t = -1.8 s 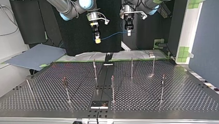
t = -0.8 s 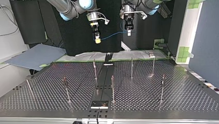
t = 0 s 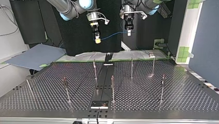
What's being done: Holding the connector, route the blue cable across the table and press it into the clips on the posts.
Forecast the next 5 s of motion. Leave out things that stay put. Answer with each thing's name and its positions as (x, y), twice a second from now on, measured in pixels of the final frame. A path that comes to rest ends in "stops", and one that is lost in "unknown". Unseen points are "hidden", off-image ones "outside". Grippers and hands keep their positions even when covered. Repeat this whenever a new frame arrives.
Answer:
blue cable with connector: (119, 33) (119, 33) (119, 33) (119, 32) (120, 32) (120, 32) (121, 33) (125, 38) (130, 42) (137, 45) (143, 48)
robot's left gripper: (129, 35) (129, 35) (129, 35) (129, 35) (129, 35) (130, 33) (129, 35) (134, 42) (143, 45) (151, 50) (163, 54)
robot's right gripper: (99, 41) (99, 41) (99, 41) (99, 37) (99, 37) (99, 37) (100, 40) (104, 49) (107, 55) (110, 54) (114, 55)

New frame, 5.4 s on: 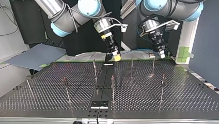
blue cable with connector: (146, 49) (148, 55) (150, 61) (152, 67) (155, 71) (157, 75) (156, 74) (156, 77) (156, 79) (156, 79) (155, 78)
robot's left gripper: (163, 57) (168, 63) (168, 69) (175, 74) (174, 77) (179, 82) (176, 81) (176, 86) (177, 88) (174, 84) (172, 80)
robot's right gripper: (118, 57) (121, 62) (125, 67) (127, 72) (130, 79) (132, 84) (131, 83) (130, 84) (128, 85) (128, 84) (126, 83)

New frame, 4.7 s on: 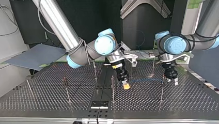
blue cable with connector: (156, 79) (155, 77) (155, 76) (155, 76) (155, 76) (155, 76) (155, 78) (155, 79) (155, 79) (155, 74) (153, 68)
robot's left gripper: (173, 83) (171, 77) (167, 68) (167, 66) (158, 68) (156, 73) (155, 82) (154, 85) (155, 84) (154, 77) (149, 66)
robot's right gripper: (127, 84) (127, 82) (127, 82) (126, 82) (126, 82) (126, 82) (125, 82) (125, 82) (125, 82) (123, 78) (122, 72)

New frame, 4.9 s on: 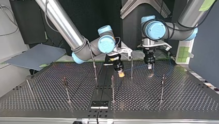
blue cable with connector: (153, 69) (152, 66) (151, 64) (150, 63) (149, 64) (147, 66) (145, 68) (145, 68) (145, 67) stops
robot's left gripper: (150, 68) (146, 64) (143, 61) (141, 60) (140, 61) (140, 67) (142, 71) (143, 70) (142, 67) (141, 63) (138, 56)
robot's right gripper: (122, 72) (120, 67) (119, 61) (120, 60) (118, 61) (115, 64) (112, 66) stops

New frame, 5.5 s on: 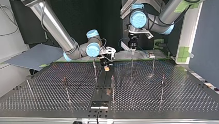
blue cable with connector: (143, 66) (142, 66) (142, 66) (141, 66) (141, 66) (141, 66) (141, 67) (140, 67) (140, 67) (138, 69) (137, 71)
robot's left gripper: (132, 52) (120, 54) (120, 60) (121, 63) (120, 68) (121, 67) (121, 67) (122, 67) (125, 70) (126, 72) (128, 75)
robot's right gripper: (107, 67) (105, 68) (104, 69) (103, 69) (103, 69) (103, 69) (103, 69) (103, 69) (102, 72) (99, 73) (93, 76)

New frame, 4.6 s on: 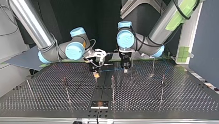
blue cable with connector: (138, 69) (137, 71) (134, 72) (132, 72) (132, 73) (132, 72) (131, 72) (130, 75) (130, 79) (129, 85) (130, 83)
robot's left gripper: (126, 72) (128, 76) (129, 80) (126, 80) (127, 81) (127, 79) (123, 73) (123, 81) (124, 87) (128, 92) (129, 89)
robot's right gripper: (98, 73) (91, 77) (84, 81) (82, 82) (84, 78) (84, 78) (84, 76) (83, 77) (79, 79) (76, 82) (75, 82)

